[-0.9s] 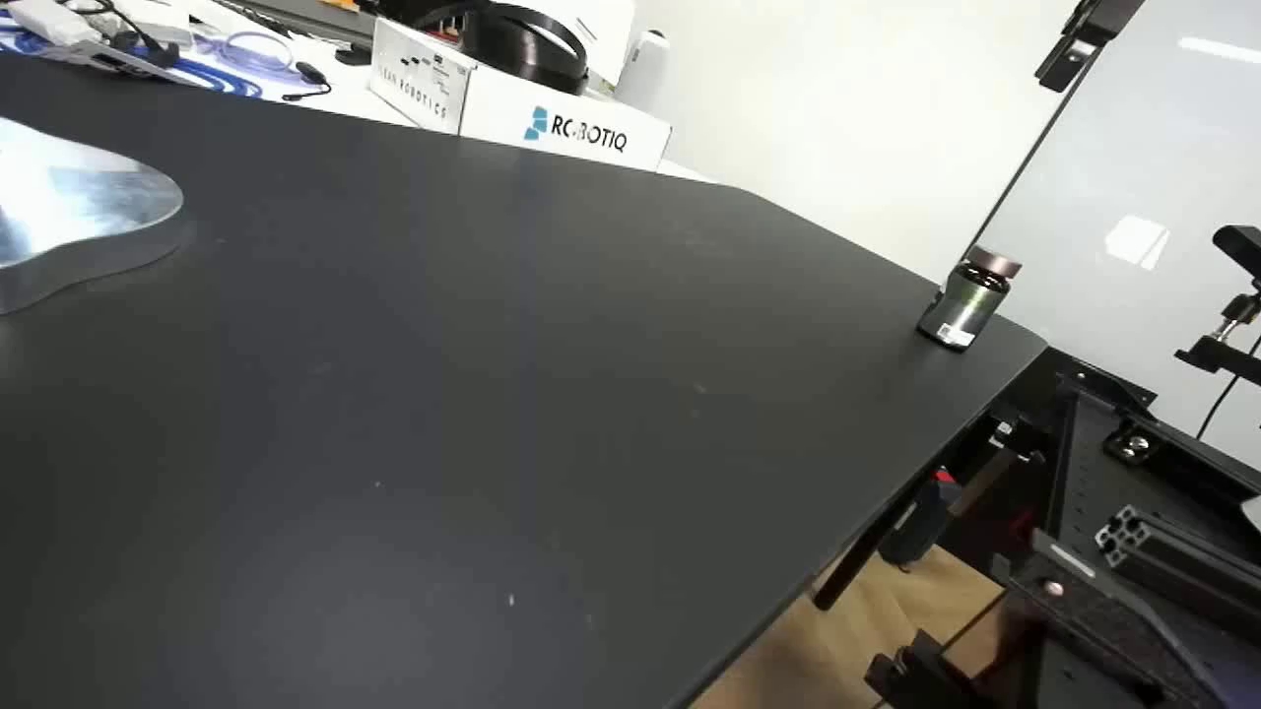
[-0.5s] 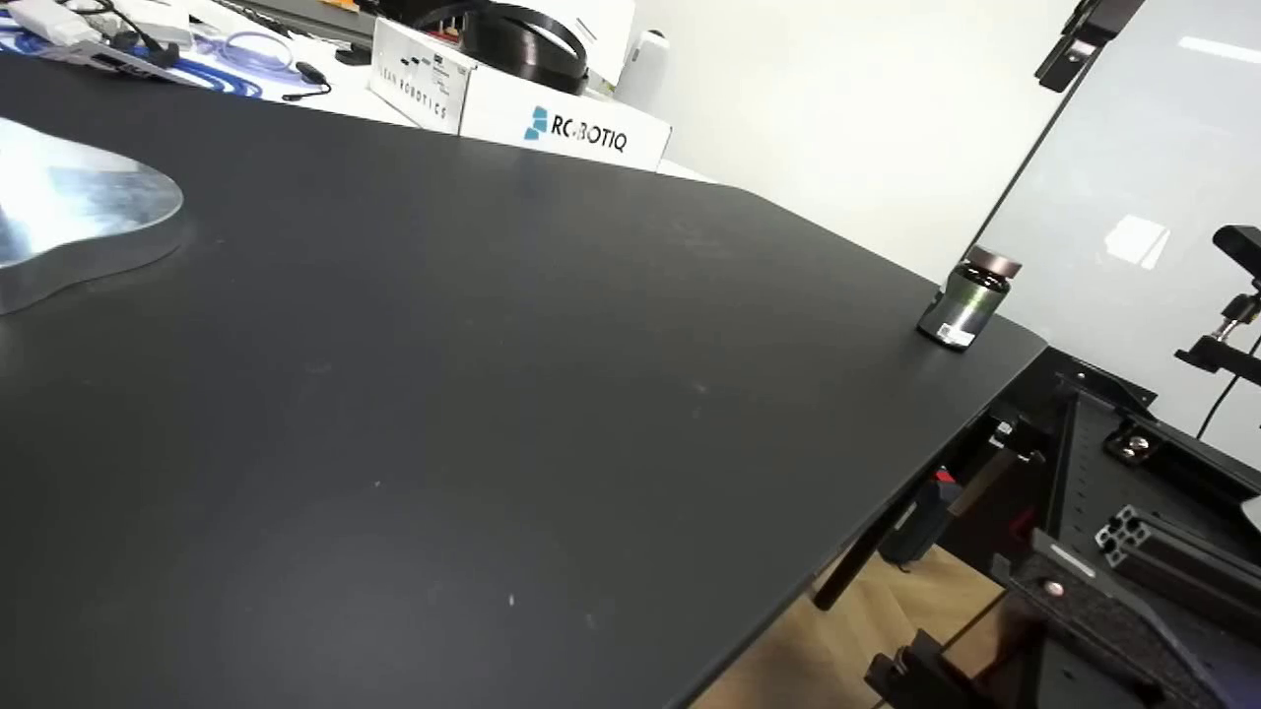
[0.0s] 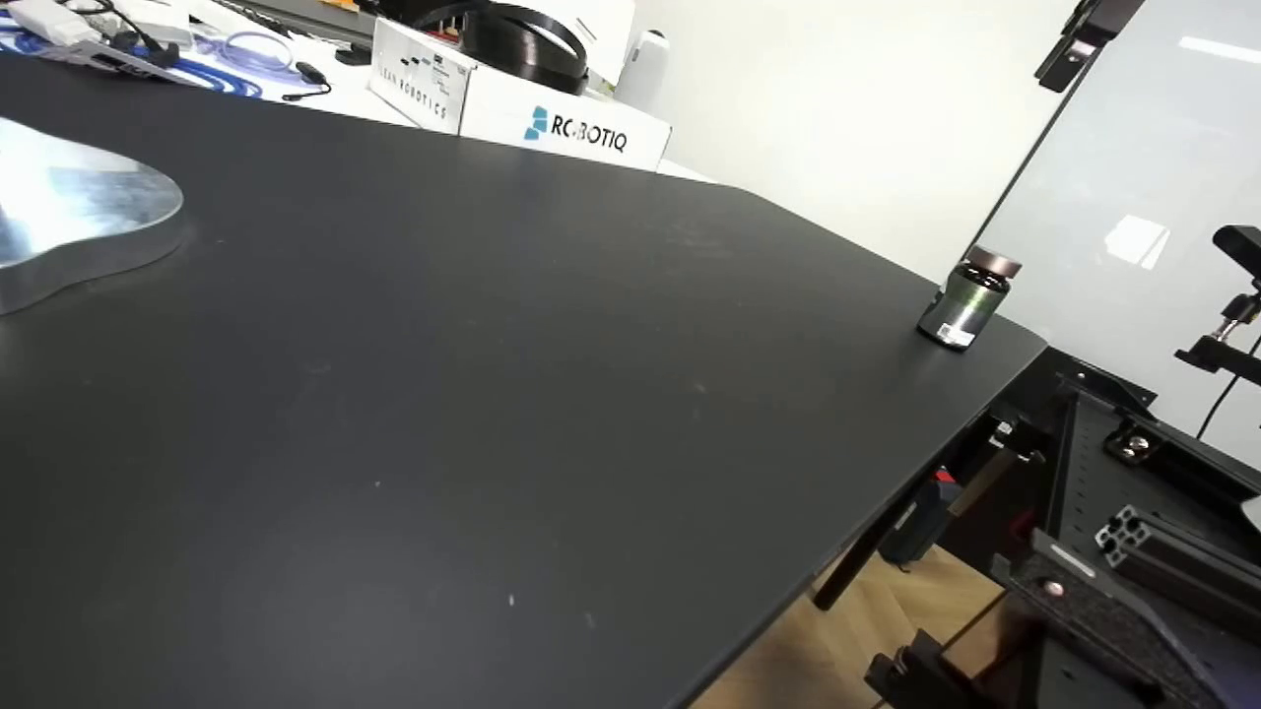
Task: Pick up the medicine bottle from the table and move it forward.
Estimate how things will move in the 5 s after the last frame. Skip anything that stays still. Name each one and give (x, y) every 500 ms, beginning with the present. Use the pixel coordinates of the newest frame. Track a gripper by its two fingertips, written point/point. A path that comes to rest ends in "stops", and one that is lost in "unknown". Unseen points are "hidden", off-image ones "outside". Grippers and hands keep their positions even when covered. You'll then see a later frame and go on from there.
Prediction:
dark medicine bottle with green label: (969, 299) (969, 299) (969, 299) (969, 299) (966, 298) (961, 297) (953, 289) (930, 239) (932, 195) (918, 189) (875, 170)
gripper: (1042, 79)/(1048, 87) (1028, 95)/(1040, 105) (1020, 158)/(1039, 168) (995, 197)/(1013, 213) (993, 231)/(1013, 249) (988, 251)/(1009, 267) (974, 255)/(988, 266) (948, 194)/(965, 205) (955, 153)/(977, 165) (955, 154)/(977, 166) (905, 136)/(923, 146)

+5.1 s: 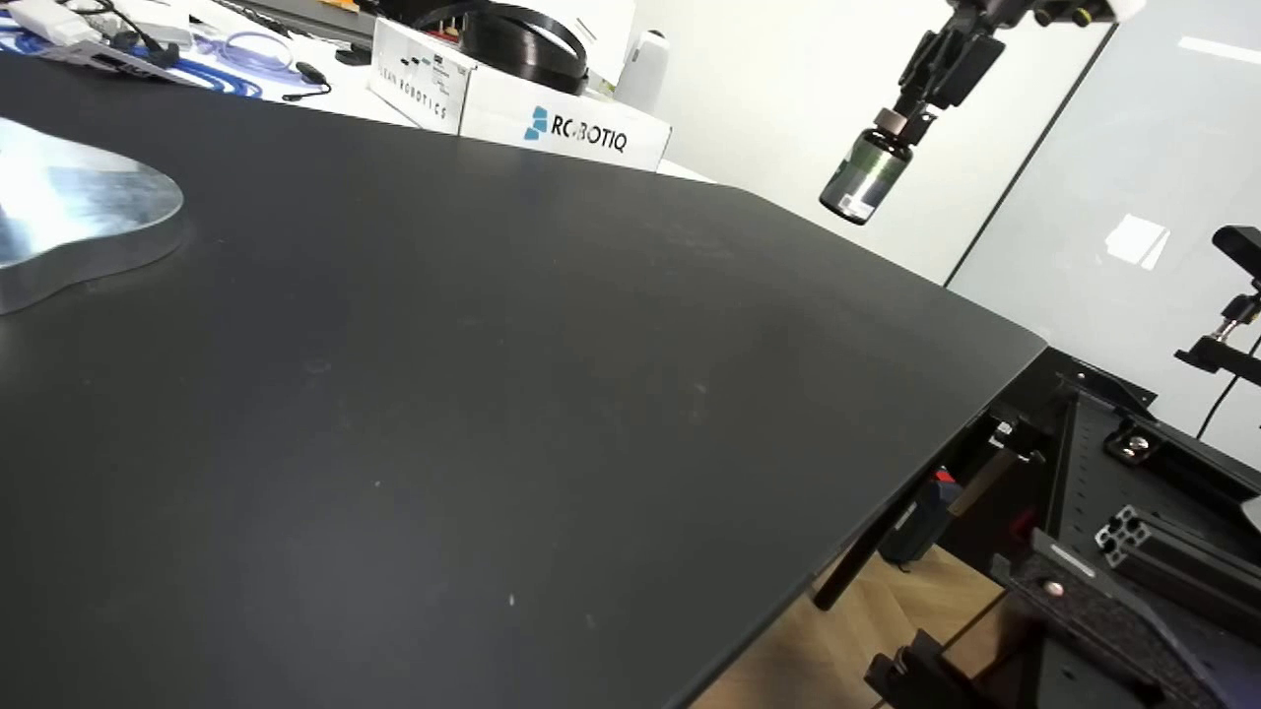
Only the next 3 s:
dark medicine bottle with green label: (869, 167) (774, 156) (715, 163) (707, 169) (707, 176) stops
gripper: (892, 131)/(908, 141) (789, 121)/(797, 128) (729, 132)/(733, 137) (721, 136)/(724, 141) (722, 145)/(725, 150) (721, 132)/(726, 139) (745, 69)/(752, 74)

